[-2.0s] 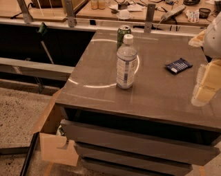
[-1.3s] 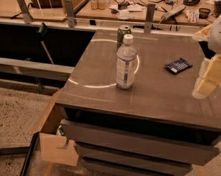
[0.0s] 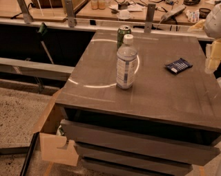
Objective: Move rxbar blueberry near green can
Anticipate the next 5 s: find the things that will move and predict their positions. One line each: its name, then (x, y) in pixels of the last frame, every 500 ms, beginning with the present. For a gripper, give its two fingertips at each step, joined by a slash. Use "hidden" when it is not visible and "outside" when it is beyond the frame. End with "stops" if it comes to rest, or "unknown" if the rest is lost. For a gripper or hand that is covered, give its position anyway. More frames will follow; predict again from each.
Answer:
robot gripper with yellow fingers: (188, 31)/(208, 72) (187, 33)/(207, 73) (184, 36)/(207, 74) (180, 39)/(206, 75) (174, 43)/(201, 77) (173, 50)/(197, 78) (175, 60)/(193, 79) (176, 61)/(193, 78) (176, 61)/(193, 78) stops

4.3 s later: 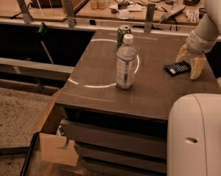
dark blue rxbar blueberry bar: (177, 68) (177, 69) (177, 69) (177, 69) (176, 68) (176, 68) (178, 68) (173, 58) (166, 51) (160, 46) (152, 44)
robot gripper with yellow fingers: (176, 62)/(193, 78) (177, 62)/(192, 77) (177, 62)/(191, 77) (177, 62)/(190, 76) (178, 62)/(186, 72) (178, 61)/(186, 71) (180, 61)/(187, 71) (176, 52)/(179, 64) (170, 47)/(170, 58) (165, 45)/(163, 54) (157, 44)/(155, 53)

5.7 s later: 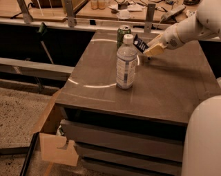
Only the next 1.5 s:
dark blue rxbar blueberry bar: (142, 46) (140, 46) (139, 47) (138, 53)
robot gripper with yellow fingers: (146, 46)/(144, 54) (144, 46)/(142, 54) (144, 46)/(142, 55) (151, 39)/(142, 61)

